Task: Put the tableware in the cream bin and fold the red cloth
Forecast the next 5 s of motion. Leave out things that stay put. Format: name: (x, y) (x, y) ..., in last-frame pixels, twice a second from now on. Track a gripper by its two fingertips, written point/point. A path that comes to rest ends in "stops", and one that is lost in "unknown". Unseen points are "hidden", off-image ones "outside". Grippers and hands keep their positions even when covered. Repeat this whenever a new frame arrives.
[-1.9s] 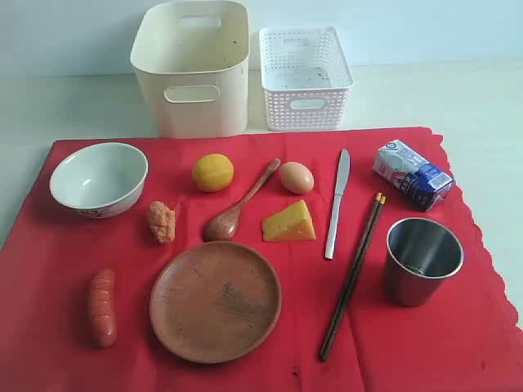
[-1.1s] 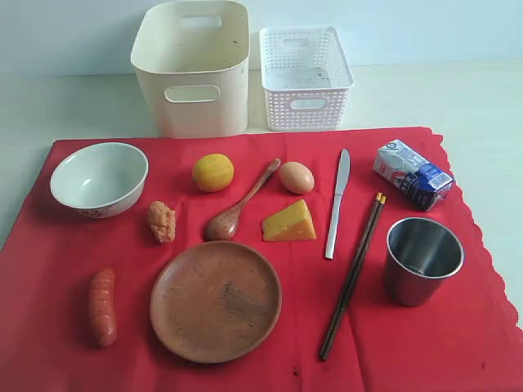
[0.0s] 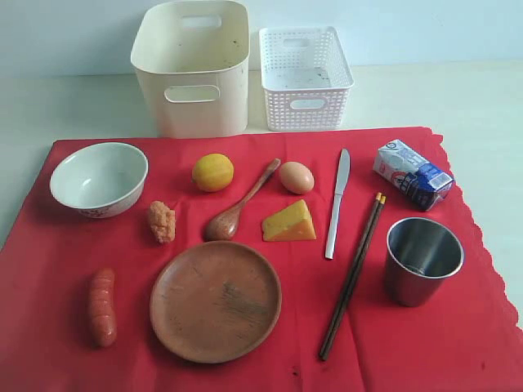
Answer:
blue and white milk carton: (413, 175) (413, 175) (413, 175) (414, 175) (414, 175) (416, 175) (426, 83) (389, 21) (318, 43) (300, 53) (295, 84)
robot's right gripper: outside outside outside (399, 150)/(455, 145) (379, 168)/(428, 160) (385, 174)/(419, 165) (402, 71)/(439, 63) outside (288, 29)/(316, 26) (281, 42)/(308, 38) (268, 38)/(319, 30)

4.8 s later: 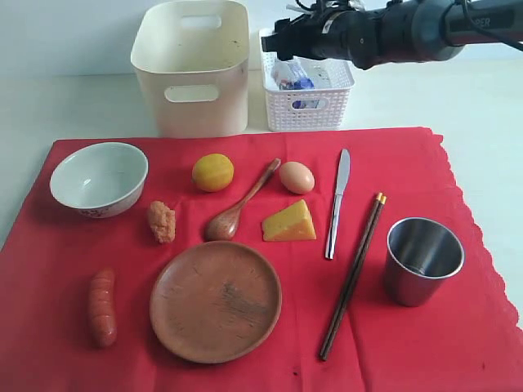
robot's right gripper: (273, 39)/(314, 32) (268, 28)/(322, 19) outside (267, 87)/(320, 63) (244, 157)/(281, 116) (224, 200)/(249, 147) (212, 199)/(237, 148) (200, 195)/(225, 145) (202, 190)/(223, 149) (205, 184)/(220, 154) (205, 184)/(220, 154)

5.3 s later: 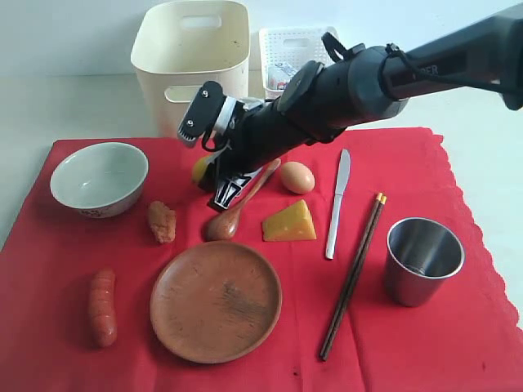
yellow lemon: (212, 172) (205, 145) (276, 106) (348, 67) hidden (328, 49) (328, 50) (317, 93) (314, 104) stops
robot's right gripper: (203, 189)/(218, 159) (198, 161)/(215, 129) (235, 115)/(261, 87) (305, 82)/(336, 51) (343, 29)/(378, 8) (313, 49)/(345, 42) (314, 56)/(346, 49) (312, 40)/(354, 32) (308, 29)/(366, 20) (311, 32)/(367, 23) outside

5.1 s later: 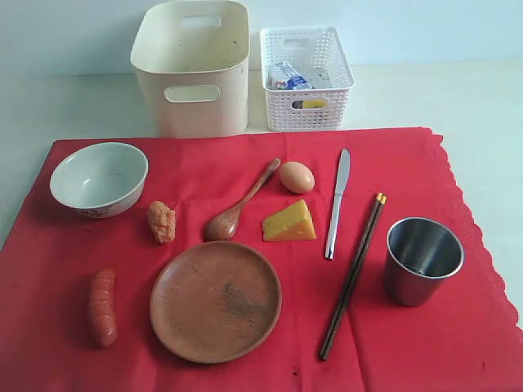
brown egg: (297, 177) (297, 177) (297, 177) (297, 177) (297, 177) (297, 177) (297, 177) (297, 177) (299, 176) (302, 174) (301, 165)
robot's right gripper: outside (418, 41)/(418, 41) (399, 83)/(399, 83) (367, 81)/(368, 81) (317, 105)/(317, 105) (312, 123)/(312, 123) (298, 141)/(321, 129) (289, 176)/(328, 151) (284, 193)/(318, 170) (288, 188)/(312, 172) (287, 181)/(312, 165)

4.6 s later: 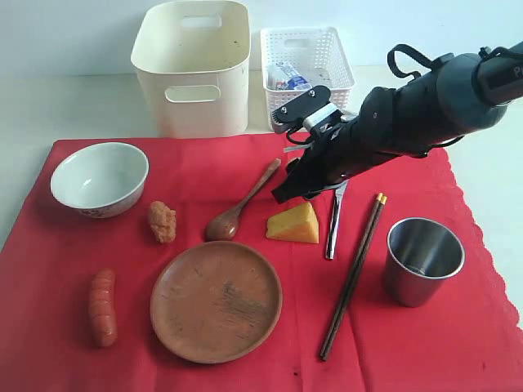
brown egg: (302, 174) (301, 163) (300, 152) hidden hidden hidden (293, 109) (293, 109) hidden hidden (293, 109)
robot's right gripper: (288, 188)/(312, 172) (285, 173)/(311, 157) (283, 163)/(309, 148) (277, 146)/(304, 132) (293, 56)/(323, 48) (278, 64)/(306, 58) (270, 40)/(310, 24) (349, 32)/(352, 30) (297, 184)/(298, 182) (281, 229)/(307, 185) (283, 233)/(306, 195)

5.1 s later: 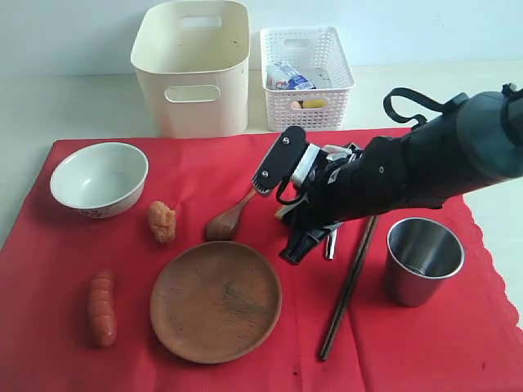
yellow cheese wedge: (302, 218) (305, 213) (307, 201) (308, 178) hidden (334, 57) hidden (317, 81) (313, 80) (313, 80) hidden
robot's right gripper: (285, 226)/(303, 197) (285, 213)/(301, 189) (285, 210)/(301, 186) (278, 144)/(302, 127) (304, 65)/(332, 51) (315, 35)/(342, 26) (306, 59)/(330, 51) (298, 49)/(344, 34) (278, 11)/outside (236, 62)/(239, 60) (176, 159)/(191, 149)

